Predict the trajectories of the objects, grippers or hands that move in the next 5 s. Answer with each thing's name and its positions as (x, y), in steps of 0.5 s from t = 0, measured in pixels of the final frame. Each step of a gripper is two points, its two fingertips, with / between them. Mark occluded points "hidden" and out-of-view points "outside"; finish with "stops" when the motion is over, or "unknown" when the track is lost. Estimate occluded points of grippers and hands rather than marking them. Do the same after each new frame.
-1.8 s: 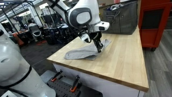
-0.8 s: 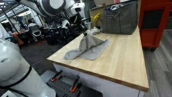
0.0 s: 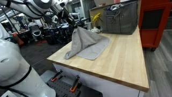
grey towel: (87, 44) (88, 50) stops
gripper: (77, 28)/(77, 28) (84, 33)/(82, 32) (100, 54)/(95, 50) (102, 54)/(99, 51) (97, 47)/(95, 45) (91, 38)/(86, 36) (89, 36)/(84, 35) (81, 41)/(76, 38) (75, 41)/(71, 37) (74, 36)/(69, 33) (74, 37)/(70, 35)

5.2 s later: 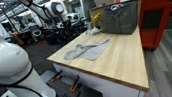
gripper: (75, 37)/(71, 36) (77, 40)/(73, 39) (79, 43)/(75, 42) (79, 44)/(75, 43) (79, 45)/(76, 44) (77, 45)/(76, 45) (76, 45)/(76, 45) (69, 39)/(69, 39) (64, 34)/(63, 34) (69, 35)/(65, 36) (71, 44)/(69, 44)

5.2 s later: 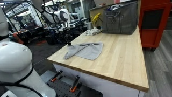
gripper: (71, 45)/(69, 45) (69, 46)/(69, 46) (70, 45)/(70, 45) (71, 47)/(71, 47) (72, 45)/(72, 45) (72, 40)/(72, 40) (74, 44)/(74, 44) (74, 45)/(74, 45) (72, 46)/(72, 46) (73, 45)/(73, 45) (73, 43)/(73, 43)

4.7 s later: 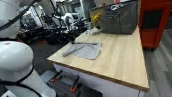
grey towel: (84, 50) (82, 49) (81, 48) stops
gripper: (73, 44)/(73, 44) (74, 42)/(74, 42) (76, 40)/(76, 40) (78, 39)/(77, 39) (80, 38)/(77, 37) (78, 39)/(76, 37) (77, 38)/(78, 36) (82, 42)/(83, 40) (84, 42)/(85, 41) (82, 40)/(82, 40) (80, 39)/(80, 39)

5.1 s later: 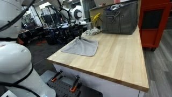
gripper: (80, 39)/(80, 39) (80, 39)/(80, 38) (80, 39)/(80, 39) (80, 39)/(81, 38) (81, 40)/(81, 39) (81, 38)/(81, 38) (80, 34)/(80, 34) (80, 29)/(80, 29) (81, 30)/(81, 29) (81, 36)/(82, 34) (84, 40)/(85, 37)

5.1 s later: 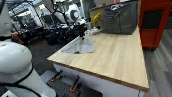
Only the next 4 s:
gripper: (83, 39)/(84, 36) (82, 34)/(82, 33) (82, 33)/(82, 33) (84, 34)/(84, 34) (84, 34)/(84, 34) (84, 34)/(83, 34) (84, 34)/(84, 34) (86, 36)/(86, 36) (87, 38)/(87, 38)

